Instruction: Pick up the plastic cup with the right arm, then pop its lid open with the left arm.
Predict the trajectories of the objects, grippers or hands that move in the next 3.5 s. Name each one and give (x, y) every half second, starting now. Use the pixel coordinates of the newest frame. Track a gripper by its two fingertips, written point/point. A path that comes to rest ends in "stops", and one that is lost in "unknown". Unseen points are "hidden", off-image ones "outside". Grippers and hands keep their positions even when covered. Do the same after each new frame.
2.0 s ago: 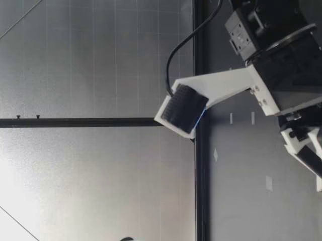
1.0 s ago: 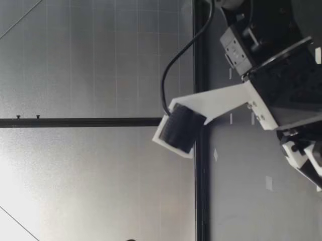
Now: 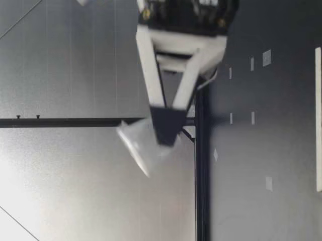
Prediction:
clear plastic cup: (149, 144) (139, 192) (133, 203) (167, 193) (181, 180) (167, 180) (153, 180) (157, 181)
clear plastic lid: (134, 150) (125, 198) (117, 206) (137, 202) hidden hidden hidden hidden
right gripper: (166, 145)/(167, 138) (159, 197)/(158, 185) (153, 213)/(152, 201) (191, 206)/(187, 195) (205, 189)/(200, 181) (189, 190)/(187, 182) (173, 191)/(174, 184) (177, 192)/(177, 185)
left gripper: outside (138, 230)/(141, 232) (135, 230)/(139, 231) (133, 233)/(137, 234) (130, 235)/(135, 236) (142, 234)/(147, 235) (154, 233)/(160, 233) (156, 233)/(162, 233)

